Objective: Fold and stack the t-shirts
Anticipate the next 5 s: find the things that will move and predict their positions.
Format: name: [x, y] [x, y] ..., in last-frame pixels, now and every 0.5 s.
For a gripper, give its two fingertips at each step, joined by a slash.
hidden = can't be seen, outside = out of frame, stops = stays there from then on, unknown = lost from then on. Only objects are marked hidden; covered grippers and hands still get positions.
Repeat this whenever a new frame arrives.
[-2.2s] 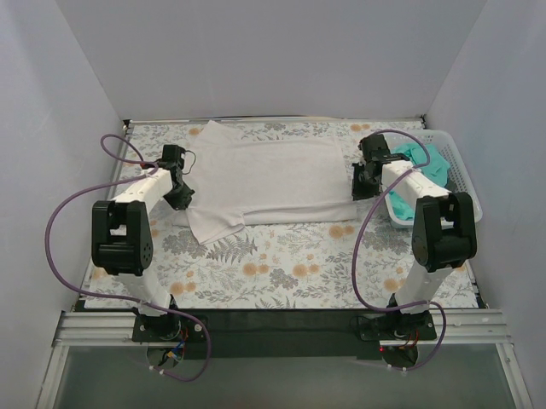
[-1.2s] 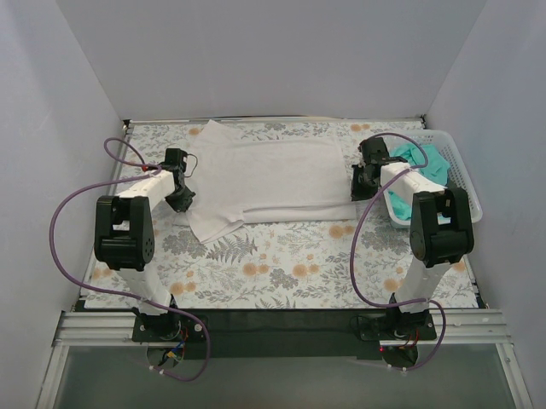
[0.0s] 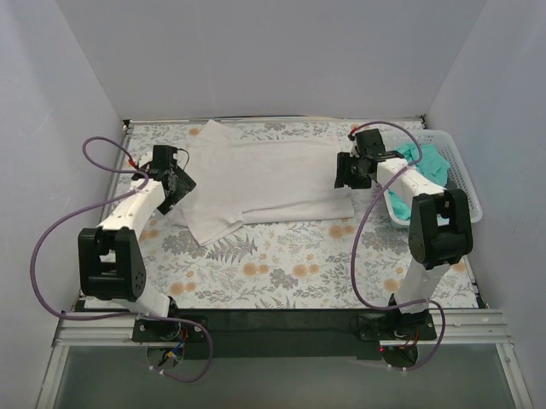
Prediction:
robot's left gripper: [170, 207]/[188, 191] [182, 250]/[200, 235] [196, 248]/[204, 241] [201, 223]/[203, 221] [203, 195]/[205, 193] [202, 186]/[204, 185] [203, 185]/[205, 183] [190, 182]/[201, 173] [184, 211]/[190, 205] [176, 226]/[181, 221] [175, 215]/[183, 205]
robot's right gripper: [336, 186]/[350, 187] [282, 207]/[291, 204] [274, 220]/[282, 218] [286, 220]/[295, 216] [303, 227]/[320, 219] [311, 230]/[329, 223] [312, 229]/[331, 222] [325, 218]/[341, 214] [337, 199]/[341, 199] [338, 197]/[341, 197] [331, 191]/[337, 191]

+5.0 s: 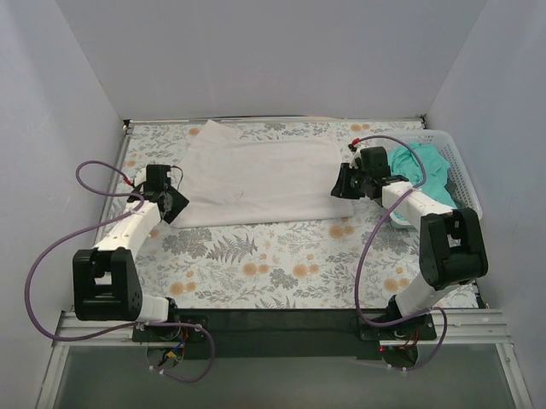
white t-shirt: [263, 180] [262, 185] [261, 192] [263, 209] stops
robot's left gripper: [176, 214]/[184, 205] [179, 224]/[185, 218] [173, 244]/[177, 239] [158, 237]/[168, 223] [164, 190]/[180, 177] [175, 166]/[191, 160] [182, 167]/[197, 164] [184, 171]/[199, 167] [193, 167]/[203, 165] [196, 166]/[199, 166] [195, 162]/[197, 162]
robot's right gripper: [332, 192]/[337, 193] [337, 209]/[343, 210] [340, 225]/[346, 226] [340, 230]/[351, 230] [332, 177]/[342, 176] [341, 157]/[349, 155] [335, 160]/[342, 157] [336, 160]/[339, 159] [337, 159]/[338, 159] [338, 159]/[339, 159] [341, 157]/[342, 156]

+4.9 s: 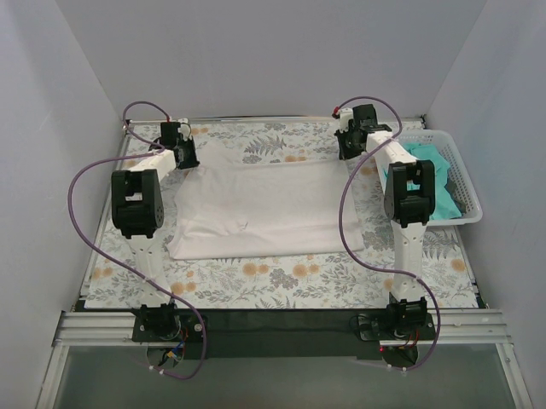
white t-shirt: [264, 208] [264, 208] [265, 213] [264, 218] stops
robot's left gripper: [196, 164]/[198, 164] [194, 164]/[196, 163] [189, 174]/[192, 173] [186, 186]/[188, 185] [185, 199]/[187, 198] [184, 205]/[187, 203] [185, 207]/[188, 205] [175, 201]/[197, 187] [189, 186]/[197, 182] [193, 182]/[201, 179] [201, 182]/[203, 181]
robot's right gripper: [341, 158]/[342, 157] [344, 157]/[344, 157] [346, 169]/[346, 168] [344, 176]/[345, 176] [345, 180]/[345, 180] [344, 187]/[345, 187] [342, 191]/[344, 191] [328, 183]/[343, 183] [303, 200]/[317, 197] [303, 210]/[317, 207] [304, 210]/[318, 207]

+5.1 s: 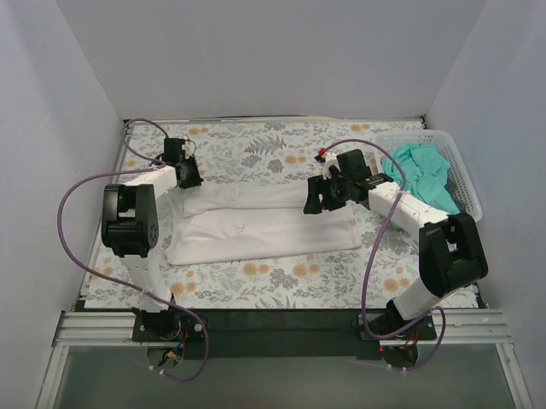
robot's left gripper: [200, 183]/[202, 183] [200, 203]/[203, 202] [199, 238]/[204, 235] [192, 224]/[207, 213] [217, 204]/[230, 199] [219, 234]/[232, 230] [206, 229]/[223, 220] [204, 233]/[212, 228] [199, 250]/[206, 245] [194, 253]/[200, 249] [191, 242]/[202, 233]
robot's right gripper: [305, 211]/[318, 207] [303, 213]/[317, 209] [301, 220]/[314, 215] [303, 221]/[316, 215] [304, 221]/[317, 215] [305, 223]/[318, 218] [280, 217]/[291, 213] [249, 222]/[258, 220] [238, 223]/[246, 223] [248, 231]/[249, 231] [255, 221]/[263, 220]

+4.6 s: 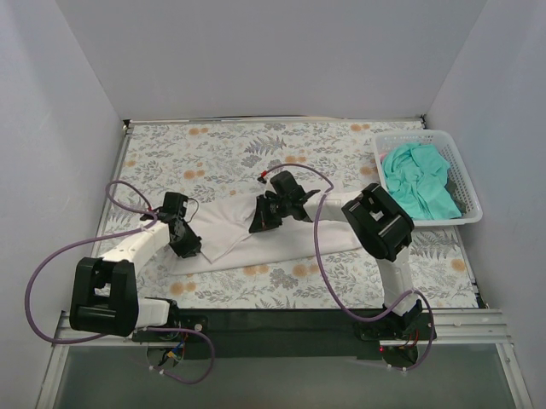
white t-shirt: [264, 228] [264, 228] [264, 226] [265, 223] [263, 221] [261, 220] [260, 220] [252, 219] [247, 219] [245, 216] [244, 214]
robot's left gripper: [194, 254]/[199, 250] [190, 228]/[201, 219] [187, 220]/[196, 212] [180, 220]/[185, 214] [176, 212]/[187, 201] [178, 203]/[192, 189] [191, 215]/[205, 204] [197, 178]/[212, 169] [209, 157]/[229, 154] [202, 149]/[225, 141] [199, 190]/[218, 179]
robot's right gripper: [249, 231]/[251, 231] [268, 206]/[277, 204] [321, 189]/[328, 189] [338, 200]/[344, 201] [345, 200]/[353, 201] [322, 202]/[333, 201] [317, 238]/[327, 234] [288, 267]/[296, 260] [240, 281]/[245, 272] [263, 242]/[273, 230] [296, 235]/[303, 229]

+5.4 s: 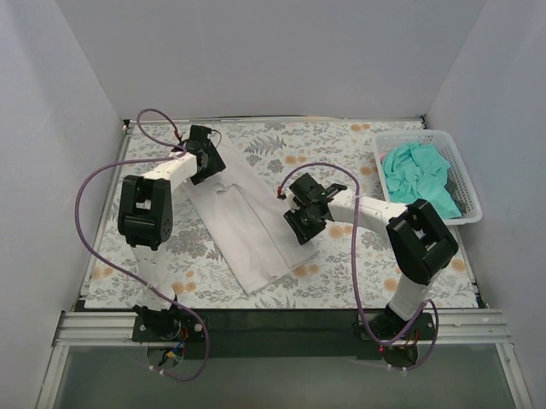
white t-shirt: [244, 214] [243, 210] [241, 210] [241, 210] [241, 210] [241, 210] [241, 210] [237, 193] [236, 186] [235, 181] [235, 181]
robot's left gripper: [204, 180]/[220, 171] [212, 170]/[228, 163] [207, 176]/[234, 165] [199, 262]/[222, 246] [211, 285]/[231, 273] [219, 290]/[234, 282] [224, 288]/[228, 286] [218, 242]/[221, 240] [205, 209]/[207, 206] [202, 198]/[205, 196] [201, 199]/[204, 197]
robot's right gripper: [300, 243]/[307, 237] [294, 253]/[301, 249] [282, 251]/[294, 243] [294, 256]/[305, 251] [293, 269]/[304, 265] [292, 270]/[300, 267] [297, 270]/[298, 270] [279, 221]/[280, 221] [271, 188]/[272, 188] [269, 182]/[270, 181] [267, 185]/[268, 185]

